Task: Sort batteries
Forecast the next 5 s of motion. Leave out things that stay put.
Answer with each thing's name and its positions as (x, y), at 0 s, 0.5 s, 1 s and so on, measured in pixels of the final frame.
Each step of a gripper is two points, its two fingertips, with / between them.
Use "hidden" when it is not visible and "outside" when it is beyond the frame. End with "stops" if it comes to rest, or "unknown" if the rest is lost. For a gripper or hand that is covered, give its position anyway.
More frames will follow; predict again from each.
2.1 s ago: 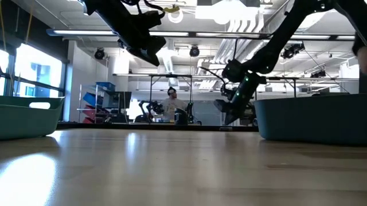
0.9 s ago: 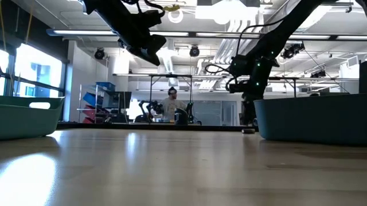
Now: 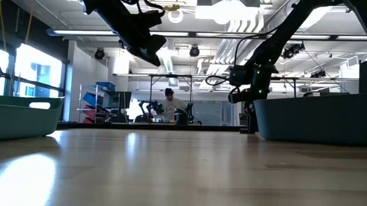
small dark battery: (247, 131) (239, 96) (306, 90) hidden hidden hidden hidden hidden hidden hidden hidden
dark teal plastic basket: (315, 120) (315, 120) (315, 120) (315, 120) (315, 120) (315, 120) (309, 115) (276, 113) (244, 115) (226, 117) (220, 118)
robot's left gripper: (159, 64)/(159, 64) (154, 69)/(154, 69) (157, 66)/(157, 66) (161, 53)/(161, 53) (154, 17)/(154, 17) outside outside stops
robot's right gripper: (251, 135)/(249, 134) (241, 99)/(241, 98) (310, 89)/(310, 89) (323, 132)/(325, 132) (329, 68)/(320, 74) outside (344, 101)/(342, 101) (270, 92)/(270, 92) (234, 102)/(234, 102) (210, 106)/(210, 106) (205, 108)/(206, 109)

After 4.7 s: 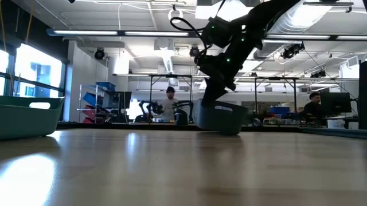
green plastic basket: (26, 117) (26, 117) (26, 117) (26, 117) (26, 117) (26, 117) (26, 117) (26, 117) (49, 115) (82, 113) (141, 112)
robot's left gripper: outside outside outside outside outside outside outside outside outside (74, 101)/(73, 101) (139, 92)/(139, 92)
robot's right gripper: (203, 106)/(203, 106) (205, 109)/(208, 109) (194, 99)/(200, 101) (191, 66)/(197, 69) (201, 33)/(200, 40) (277, 45)/(260, 53) (311, 28)/(292, 34) (312, 27)/(294, 34) (350, 24)/(326, 33) (355, 18)/(330, 28) (356, 17)/(330, 28)

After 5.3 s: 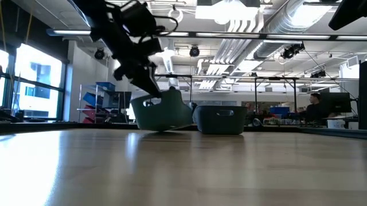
green plastic basket: (162, 112) (173, 119) (176, 119) (179, 119) (177, 119) stops
robot's left gripper: (159, 94)/(159, 94) (179, 108)/(179, 108) (187, 104)/(187, 106) (164, 84)/(164, 86) (154, 109)/(155, 110) (151, 114)/(152, 116) (152, 91)/(154, 92) (122, 43)/(123, 41) (90, 27)/(90, 23) (89, 43)/(90, 40) (99, 51)/(99, 47)
robot's right gripper: (362, 14)/(334, 28) (360, 14)/(333, 29) (358, 8)/(331, 25) (278, 88)/(277, 83) (252, 115)/(252, 115) (241, 116)/(241, 116) (253, 89)/(253, 89) (278, 53)/(278, 53) (294, 38)/(294, 38) (294, 38)/(293, 38) (294, 35)/(294, 35)

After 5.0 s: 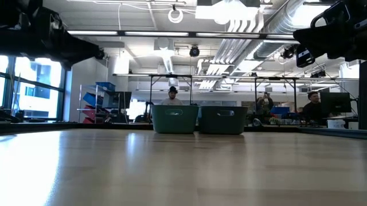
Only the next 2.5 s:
robot's left gripper: (99, 51)/(99, 47) (100, 58)/(99, 55) (98, 45)/(96, 42) stops
robot's right gripper: (294, 35)/(294, 35) (289, 73)/(289, 73) (294, 45)/(294, 45) (293, 50)/(293, 50) stops

